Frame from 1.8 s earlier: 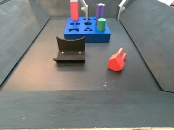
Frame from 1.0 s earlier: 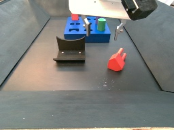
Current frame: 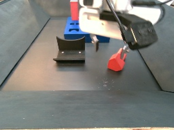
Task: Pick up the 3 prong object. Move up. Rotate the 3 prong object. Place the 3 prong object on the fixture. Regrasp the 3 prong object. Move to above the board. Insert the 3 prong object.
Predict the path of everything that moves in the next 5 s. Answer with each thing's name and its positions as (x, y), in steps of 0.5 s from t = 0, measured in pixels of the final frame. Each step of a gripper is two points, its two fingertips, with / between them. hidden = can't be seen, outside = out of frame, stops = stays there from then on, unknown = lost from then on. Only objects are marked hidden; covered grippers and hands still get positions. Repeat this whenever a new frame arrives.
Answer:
red three-prong object: (117, 61) (117, 61) (117, 61) (118, 60) (119, 58) (120, 55) (121, 52) (120, 46) (121, 46) (123, 47) (125, 48)
gripper: (98, 52)/(121, 58) (107, 59)/(128, 66) (108, 63)/(128, 70) (113, 64)/(122, 67) (114, 64)/(123, 67) (114, 63)/(123, 66) (116, 55)/(126, 58) (114, 50)/(123, 53) (115, 50)/(123, 54) (117, 49)/(121, 55) (118, 49)/(120, 55)

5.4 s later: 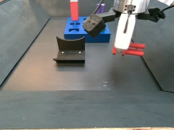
red three-prong object: (127, 49) (126, 50) (126, 50) (125, 51) (123, 53) (121, 59) (120, 63) stops
gripper: (119, 49)/(118, 55) (121, 50)/(117, 54) (122, 51)/(115, 53) (123, 51)/(114, 53) (124, 52)/(114, 52) (122, 59)/(113, 59) (126, 61)/(106, 62) (129, 53)/(108, 53) (132, 43)/(110, 43) (129, 43)/(112, 48) (127, 42)/(115, 50)

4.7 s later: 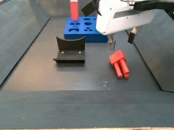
gripper: (128, 43)/(113, 49) (125, 41)/(116, 51) (122, 41)/(120, 52) (118, 40)/(125, 52) (115, 41)/(128, 52) (112, 42)/(131, 51) (110, 43)/(133, 49) (109, 45)/(133, 47) (110, 48)/(132, 48) (108, 56)/(129, 56) (107, 62)/(127, 62)

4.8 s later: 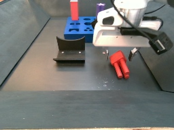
red three-prong object: (120, 63) (121, 59) (122, 55) (123, 50) (127, 37) (124, 27) (117, 19) (109, 12) (97, 12) (87, 12) (79, 13)
gripper: (108, 60)/(128, 60) (112, 63)/(121, 63) (113, 56)/(123, 56) (114, 49)/(124, 49) (117, 38)/(127, 39) (121, 24)/(133, 24) (110, 18)/(122, 19) (98, 16)/(109, 17) (88, 15)/(98, 16) (79, 14)/(89, 15) (72, 13)/(82, 13)

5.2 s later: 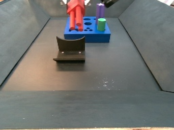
red three-prong object: (76, 14) (70, 15) (71, 31) (71, 45) stops
gripper: (69, 12)/(80, 13) (64, 12)/(75, 12) (66, 27)/(75, 27) (66, 40)/(74, 40) (62, 40)/(78, 40) (58, 31)/(79, 31) (56, 16)/(78, 16) (57, 4)/(79, 3) (57, 5)/(79, 3) stops

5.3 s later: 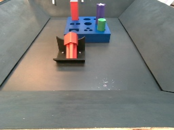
red three-prong object: (71, 45) (71, 45) (71, 45) (71, 45) (71, 45) (71, 44) (71, 42) (69, 28) (68, 14) (67, 1) hidden
gripper: (57, 5)/(81, 3) (57, 3)/(81, 2) (58, 11)/(82, 9) (61, 29)/(83, 27) (62, 40)/(82, 39) (62, 44)/(81, 43) (67, 42)/(76, 41) (65, 25)/(74, 24) (63, 8)/(73, 7) outside outside

